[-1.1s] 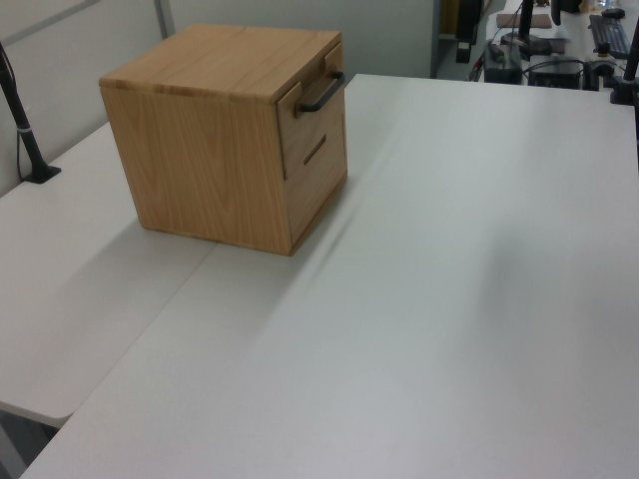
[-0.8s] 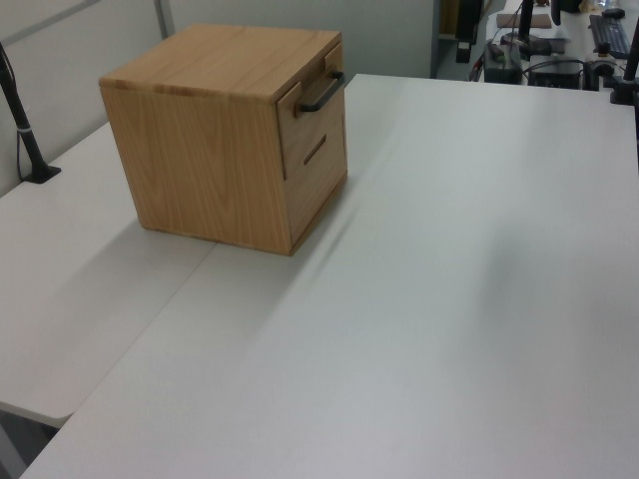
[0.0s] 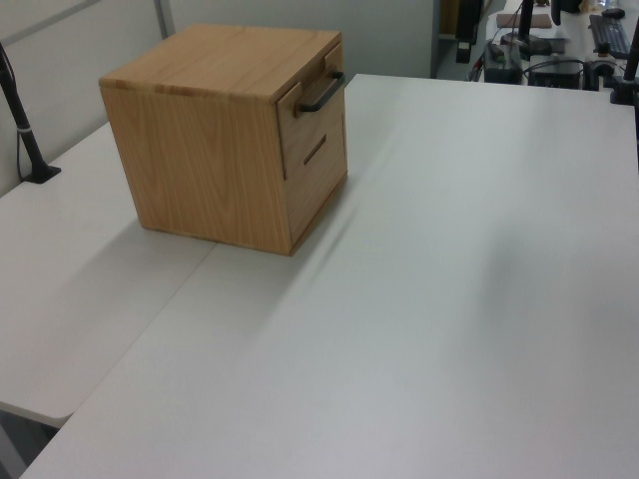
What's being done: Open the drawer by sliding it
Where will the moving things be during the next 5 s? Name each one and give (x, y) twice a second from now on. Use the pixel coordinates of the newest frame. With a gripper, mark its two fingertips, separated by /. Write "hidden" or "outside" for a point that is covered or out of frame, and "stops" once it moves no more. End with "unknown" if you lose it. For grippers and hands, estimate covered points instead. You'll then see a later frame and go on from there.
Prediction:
gripper: (469, 46)/(462, 63) (469, 46)/(462, 63) (469, 47)/(462, 64) (469, 47)/(462, 64) (471, 47)/(462, 64) (472, 51)/(462, 68) (477, 52)/(459, 68) (443, 54)/(401, 48) (393, 76)/(368, 65) (369, 94)/(347, 81) (360, 95)/(339, 82)

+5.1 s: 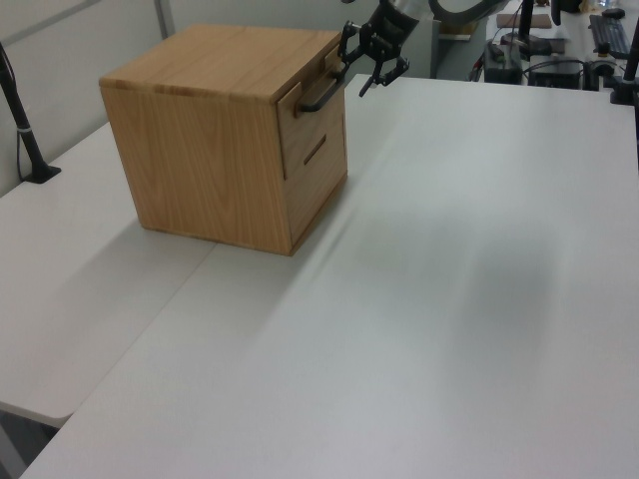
wooden drawer with black handle: (268, 108) (268, 108) (269, 108) (279, 110) (305, 114) (330, 118) (350, 122) (363, 125) stops
gripper: (360, 95)/(339, 82) (348, 98)/(328, 84) (337, 95)/(331, 90) (349, 96)/(342, 92) (383, 101)/(376, 98) (411, 105)/(403, 103) (435, 111)/(426, 109) (450, 113)/(441, 112) (471, 106)/(432, 104) (490, 77)/(447, 81) (481, 64)/(465, 82)

